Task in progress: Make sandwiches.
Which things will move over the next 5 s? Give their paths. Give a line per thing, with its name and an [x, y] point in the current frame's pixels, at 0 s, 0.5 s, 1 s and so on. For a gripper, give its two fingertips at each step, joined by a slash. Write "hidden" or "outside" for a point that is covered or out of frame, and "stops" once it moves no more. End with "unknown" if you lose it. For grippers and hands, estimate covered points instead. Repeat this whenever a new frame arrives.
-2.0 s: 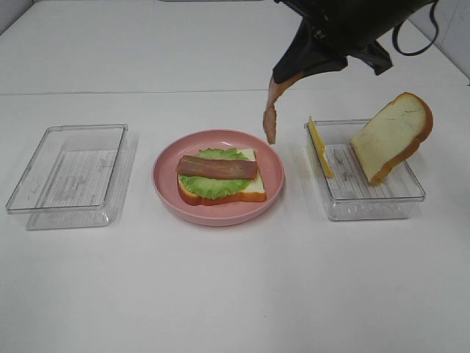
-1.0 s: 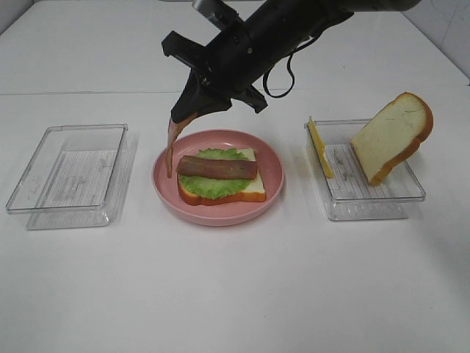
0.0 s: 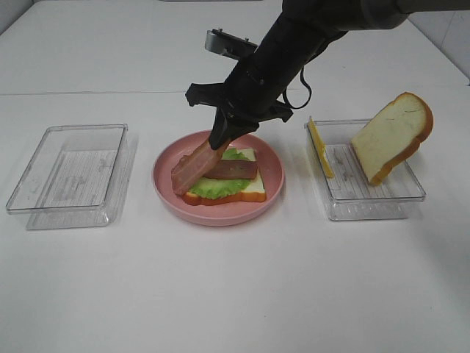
bacon strip: [199, 165] [211, 167] [215, 169] [220, 170] stops
black robot gripper: [211, 146]/[214, 149] [229, 153]/[232, 155] [224, 146]/[249, 146] [217, 138]/[265, 136] [242, 105]/[301, 102] [290, 106]/[347, 110] [287, 130]/[341, 133] [286, 141]/[334, 143] [296, 142]/[326, 143] [308, 144]/[323, 143] [312, 145]/[319, 145]

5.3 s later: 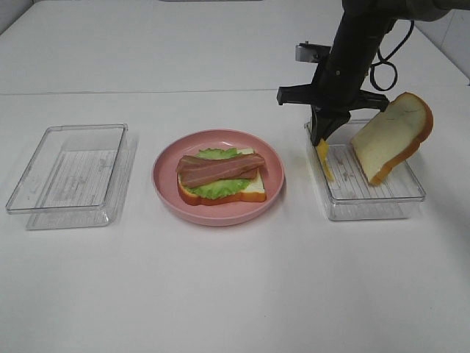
yellow cheese slice: [322, 150] [314, 116] [285, 87] [252, 89] [214, 91] [194, 122] [198, 148] [206, 159] [214, 161] [219, 166] [220, 168]
black robot gripper: [314, 145]/[317, 146] [310, 111]/[313, 112] [284, 80]/[288, 82] [249, 80]/[252, 83] [215, 81]/[217, 84] [196, 111]/[198, 115] [200, 139]/[202, 143] [212, 153]/[215, 156] [222, 156]/[225, 159] [215, 150]/[243, 164] [232, 117]/[275, 130]

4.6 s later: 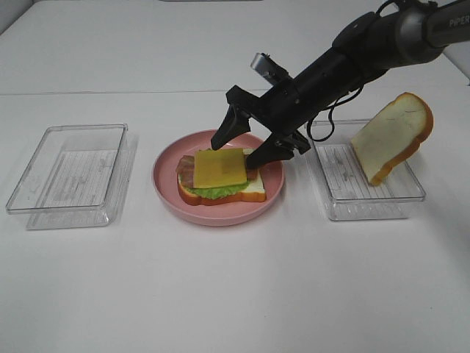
white bread slice: [392, 138] [392, 138] [392, 138] [392, 138] [392, 138] [392, 138] [392, 137] [389, 137] [386, 137] [383, 131] [373, 105]
black robot gripper: [213, 149]/[248, 166] [237, 109]/[282, 121] [315, 87]/[370, 97] [397, 68]/[462, 75] [399, 90]/[460, 97] [390, 103]/[446, 113] [380, 121]/[431, 134] [384, 127]/[417, 133] [386, 131]/[407, 133] [385, 126]/[398, 129] [376, 99]/[387, 104]

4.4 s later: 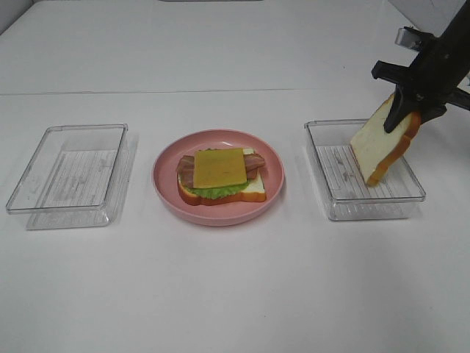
white bread slice: [386, 137] [375, 110] [365, 83] [345, 54] [275, 51] [226, 84] [210, 123] [212, 148] [214, 158] [216, 161] [218, 163]
black robot gripper: [387, 132]/[400, 134] [378, 104]/[389, 109] [369, 76]/[379, 84] [351, 46]/[359, 56] [284, 42]/[289, 54] [233, 77]/[238, 89] [216, 116]/[222, 127] [217, 140]/[223, 152] [218, 150]/[224, 162] [221, 154]/[227, 165] [221, 149]/[237, 167]

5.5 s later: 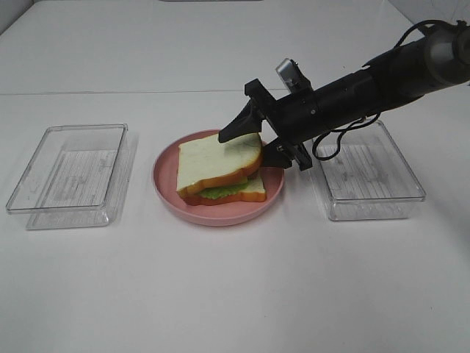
black robot gripper: [219, 139]/[248, 168] [227, 131]/[256, 155] [240, 125]/[279, 146] [292, 119]/[350, 127] [375, 103]/[444, 105] [423, 103]/[466, 106] outside outside outside outside outside

